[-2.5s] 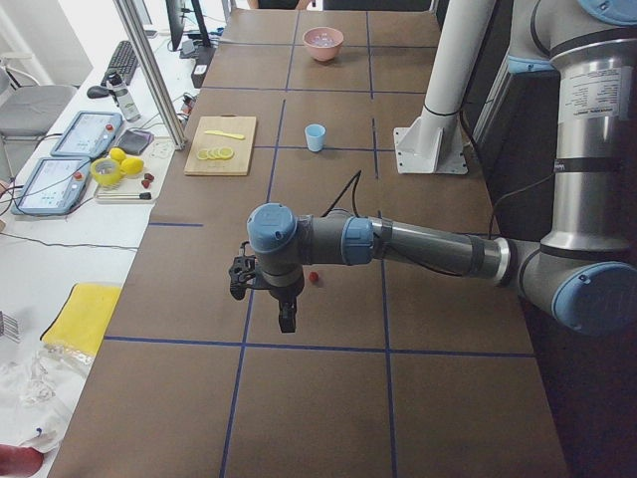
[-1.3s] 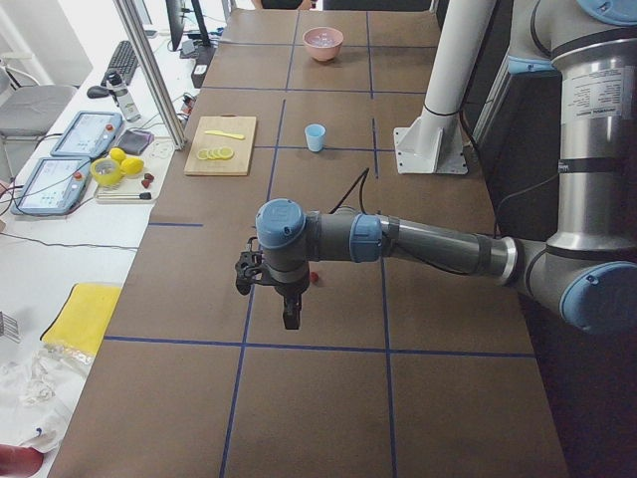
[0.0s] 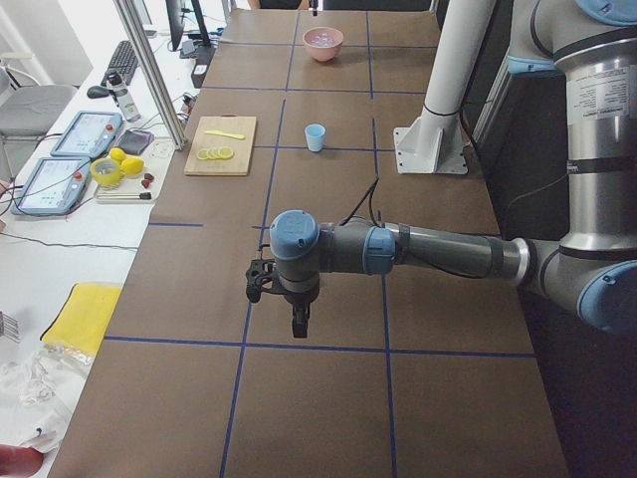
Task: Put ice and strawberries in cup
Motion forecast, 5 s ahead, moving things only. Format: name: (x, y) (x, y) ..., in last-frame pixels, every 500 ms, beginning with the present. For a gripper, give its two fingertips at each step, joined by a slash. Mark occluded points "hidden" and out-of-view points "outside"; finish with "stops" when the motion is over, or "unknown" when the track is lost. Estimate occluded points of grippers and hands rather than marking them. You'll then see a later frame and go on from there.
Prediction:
right gripper: (315, 16)/(316, 13) (316, 20)/(317, 17) (320, 27)/(321, 25) (323, 33)/(325, 31) (323, 36)/(325, 34) (324, 38)/(326, 36) (324, 40)/(326, 38) (324, 39)/(326, 37) (324, 38)/(326, 36) (324, 35)/(326, 33) (323, 32)/(325, 29)

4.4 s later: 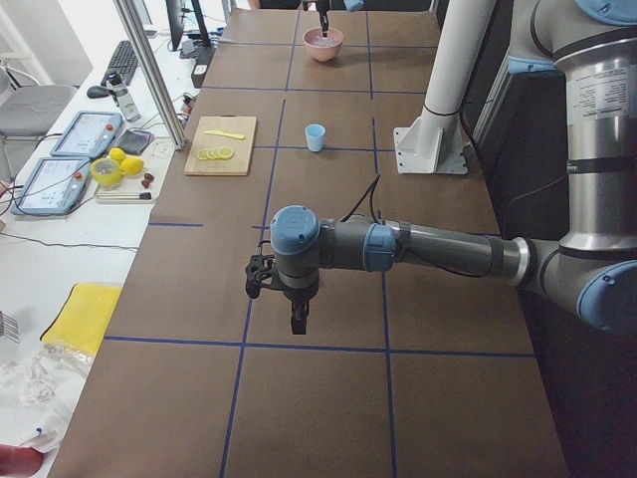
clear ice cube: (324, 37) (324, 27) (317, 49) (309, 75) (307, 93) (310, 106) (313, 119) hidden hidden hidden hidden
left gripper: (299, 334)/(300, 319) (298, 333)/(299, 318) (296, 329)/(297, 315) (293, 325)/(295, 311) stops
right gripper: (324, 38)/(326, 36) (324, 29)/(326, 26) (317, 51)/(320, 48) (308, 77)/(312, 74) (306, 95)/(310, 92) (309, 108)/(313, 105) (311, 120)/(316, 117) (312, 110)/(317, 107) (310, 79)/(315, 75) (311, 55)/(315, 51) (315, 50)/(319, 47)

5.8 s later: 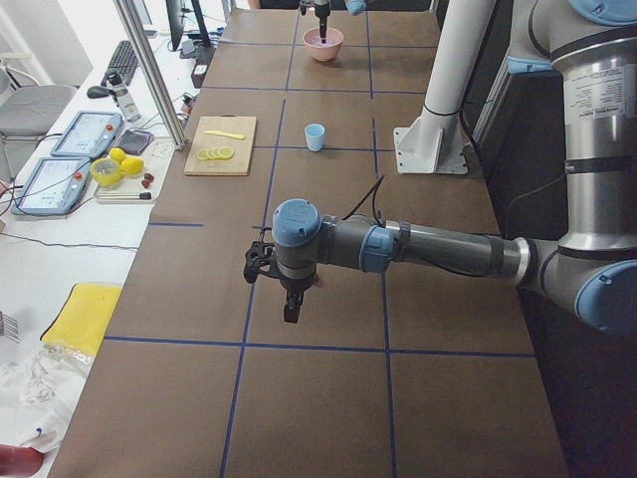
clear ice cube: (325, 44) (325, 44) (325, 44) (325, 44) (325, 44) (325, 43) (326, 35) (325, 44) (321, 73) (318, 102) (316, 124)
right gripper: (322, 43)/(324, 40) (324, 44)/(326, 41) (325, 44)/(326, 41) (325, 45)/(326, 42) (325, 46)/(326, 43) (325, 45)/(326, 42) (326, 37)/(327, 34) (324, 46)/(326, 43) (320, 75)/(323, 72) (316, 104)/(319, 101) (314, 125)/(317, 122)

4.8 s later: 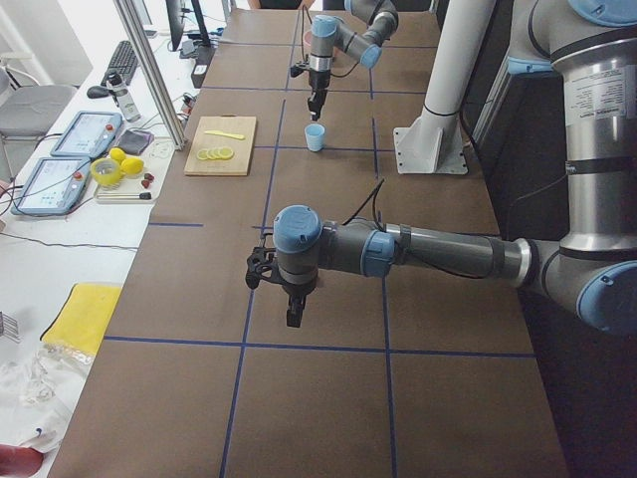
right gripper: (314, 121)/(317, 117) (312, 119)/(317, 116) (310, 103)/(317, 97) (307, 87)/(317, 79) (309, 71)/(316, 64) (311, 56)/(316, 49) (313, 40)/(316, 35) (314, 39)/(316, 34) (316, 41)/(318, 36) stops

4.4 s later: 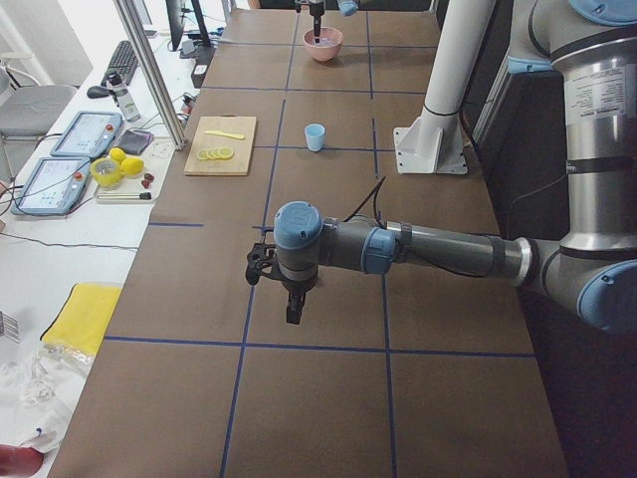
clear ice cube: (317, 41) (317, 40) (317, 40) (315, 39) (309, 37) (309, 58) (311, 84) (313, 111) hidden hidden hidden
left gripper: (293, 323)/(295, 309) (293, 322)/(295, 308) (293, 322)/(295, 308) (294, 321)/(296, 307) (296, 320)/(298, 306) (297, 319)/(299, 305) (297, 319)/(299, 305) (298, 319)/(299, 305) (298, 320)/(300, 306) (300, 323)/(301, 309) (304, 310)/(305, 296)
right gripper: (317, 43)/(318, 38) (317, 42)/(319, 38) (317, 42)/(319, 39) (314, 41)/(317, 38) (308, 40)/(312, 37) (308, 60)/(312, 57) (310, 87)/(314, 84) (312, 113)/(316, 110) (309, 116)/(317, 112) (305, 109)/(317, 104) (305, 66)/(316, 61)

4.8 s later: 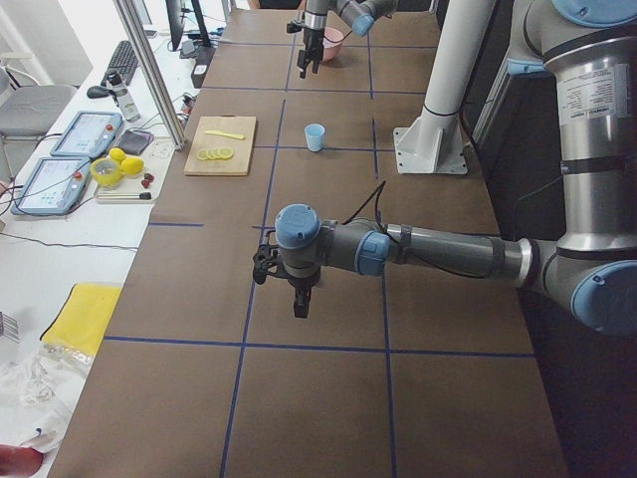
left gripper: (301, 317)/(302, 303) (308, 300)/(309, 288) (315, 285)/(315, 273) (311, 284)/(313, 273) (310, 286)/(313, 275) (310, 289)/(313, 277) (310, 290)/(313, 278) (311, 278)/(313, 273) (314, 226)/(315, 221) (316, 171)/(317, 168) (318, 125)/(318, 122)
right gripper: (303, 78)/(315, 73) (309, 51)/(317, 46) (316, 26)/(320, 20) stops

